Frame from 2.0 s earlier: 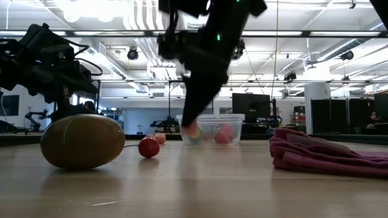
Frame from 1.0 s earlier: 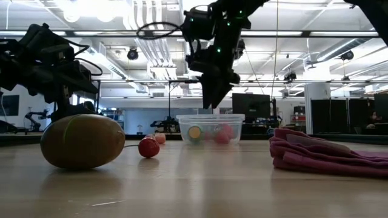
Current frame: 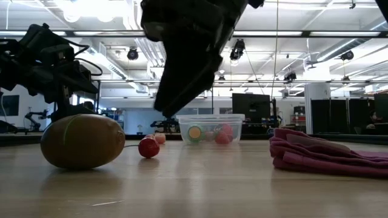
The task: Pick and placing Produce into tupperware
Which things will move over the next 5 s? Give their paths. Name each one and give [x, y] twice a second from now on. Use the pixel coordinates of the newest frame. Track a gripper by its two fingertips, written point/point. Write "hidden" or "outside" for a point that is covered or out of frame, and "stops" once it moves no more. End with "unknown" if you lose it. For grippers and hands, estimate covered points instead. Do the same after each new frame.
red cherry with stem: [149, 148] [149, 148] [148, 148] [148, 148] [157, 119] [189, 90] [220, 117] [228, 134] [230, 138] stops
robot's right gripper: [158, 109]/[166, 115] [140, 129]/[151, 132] [138, 145]/[151, 144] [143, 145]/[150, 145] [142, 126]/[148, 127] [199, 94]/[204, 94] [210, 113]/[219, 112] [173, 76]/[180, 80] [179, 71]/[193, 79] [155, 58]/[167, 69] [163, 63]/[170, 73]

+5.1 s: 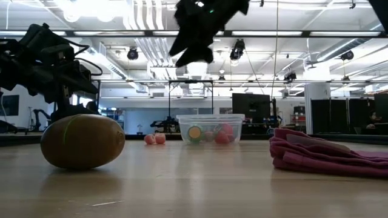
robot's left gripper: [97, 119]/[97, 96] [98, 118]/[98, 95] [114, 88]/[111, 62] [135, 47]/[126, 21] [154, 50]/[146, 25] [102, 85]/[120, 71] [75, 96]/[101, 93] [79, 96]/[105, 92] [68, 108]/[94, 110] [76, 107]/[107, 106] [64, 110]/[98, 110]
robot's right gripper: [170, 56]/[176, 66] [229, 24]/[231, 34] [256, 10]/[263, 24] outside/[258, 10] [285, 6]/[279, 23] [288, 38]/[286, 53] [288, 42]/[286, 57] [294, 33]/[288, 49] [297, 46]/[291, 65] [298, 67]/[294, 84] [298, 67]/[294, 84]

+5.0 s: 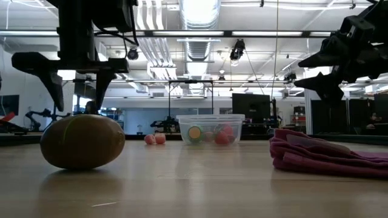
robot's left gripper: [64, 110]/[98, 110] [56, 126]/[90, 129] [54, 136]/[89, 141] [65, 136]/[98, 139] [65, 137]/[98, 140] [59, 138]/[92, 142] [55, 143]/[82, 146] [57, 145]/[84, 148] [67, 146]/[88, 147] [90, 142]/[105, 142] [185, 89]/[193, 83]

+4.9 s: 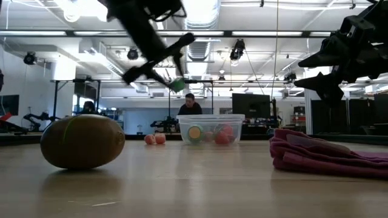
small green vegetable: [177, 85] [213, 107] [217, 136] [214, 137] stops
brown kiwi: [82, 142] [82, 142] [82, 142] [83, 142] [83, 142] [84, 142] [84, 142] [62, 143] [47, 144] [44, 144] [47, 144]
robot's left gripper: [175, 92]/[185, 86] [210, 111]/[218, 106] [199, 96]/[214, 88] [152, 102]/[161, 97] [120, 82]/[106, 66] [111, 86]/[90, 63] [91, 112]/[66, 100] [97, 126]/[73, 112] [92, 132]/[81, 115] [109, 109]/[77, 83] [105, 114]/[53, 97]

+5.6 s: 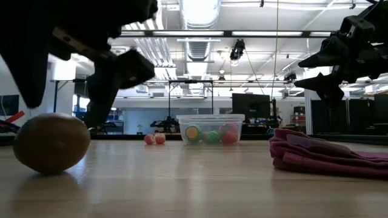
brown kiwi: [52, 144] [55, 143] [58, 142] [96, 123] [167, 96] [204, 104] [219, 122] [223, 126] stops
robot's left gripper: [97, 125]/[39, 111] [88, 154]/[29, 149] [83, 155]/[25, 151] [111, 141]/[74, 137] [187, 82]/[186, 79] [200, 108]/[210, 105] [192, 105]/[200, 104] [161, 113]/[161, 115] [157, 130]/[158, 135] [157, 131]/[159, 134] [155, 137]/[158, 140]

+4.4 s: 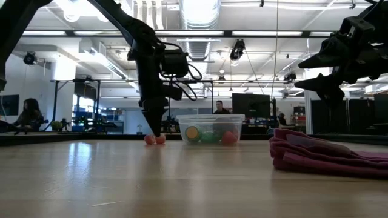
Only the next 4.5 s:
small pink fruit: [159, 139] [159, 139] [160, 139] [169, 121] [184, 92] [202, 117] [209, 128] stops
robot's left gripper: [155, 131]/[157, 135] [156, 136]/[158, 139] [159, 138]/[162, 140] [160, 139]/[162, 140] [179, 96]/[181, 96] [200, 110]/[207, 109] [152, 106]/[153, 106] [154, 123]/[150, 127] [152, 132]/[149, 136] [150, 139]/[147, 142]

